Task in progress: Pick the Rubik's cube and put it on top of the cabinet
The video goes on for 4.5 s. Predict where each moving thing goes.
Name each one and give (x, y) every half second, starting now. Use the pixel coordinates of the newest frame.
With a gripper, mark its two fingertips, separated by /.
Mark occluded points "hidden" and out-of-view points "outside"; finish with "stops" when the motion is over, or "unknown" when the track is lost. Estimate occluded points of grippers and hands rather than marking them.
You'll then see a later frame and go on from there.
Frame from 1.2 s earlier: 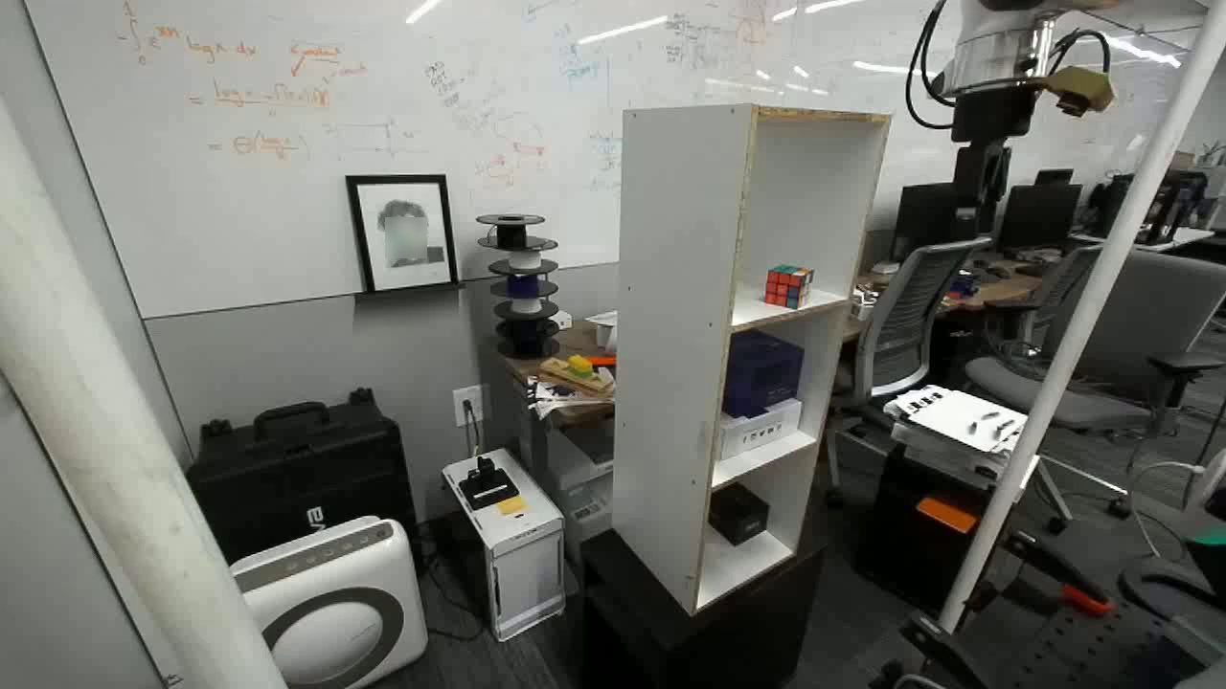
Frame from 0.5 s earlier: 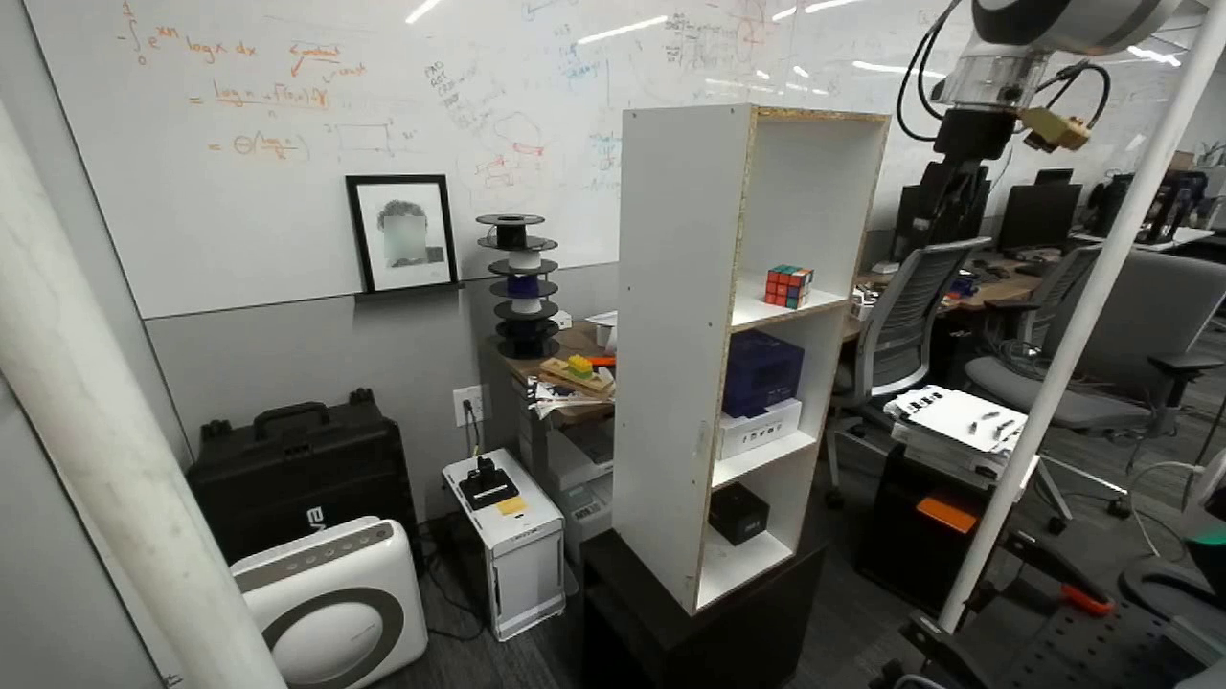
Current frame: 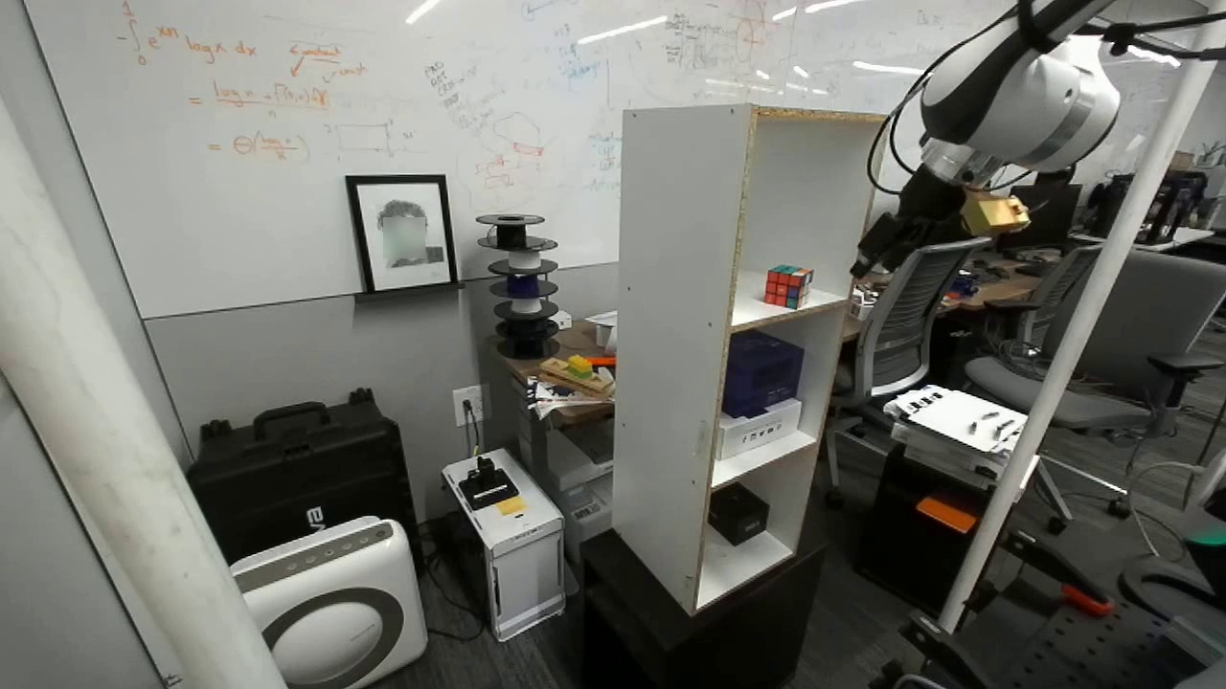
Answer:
Rubik's cube: (787, 287) (787, 287) (787, 287) (787, 286) (810, 249) (853, 180) (887, 119) (857, 109) (828, 98) (805, 90)
gripper: (886, 271)/(857, 278) (843, 293)/(821, 302) (823, 275)/(802, 284) (803, 292)/(787, 298) (811, 286)/(797, 291) (882, 245)/(872, 246) (907, 120)/(891, 110) (855, 81)/(833, 69) (826, 109)/(792, 95) (897, 113)/(855, 99)

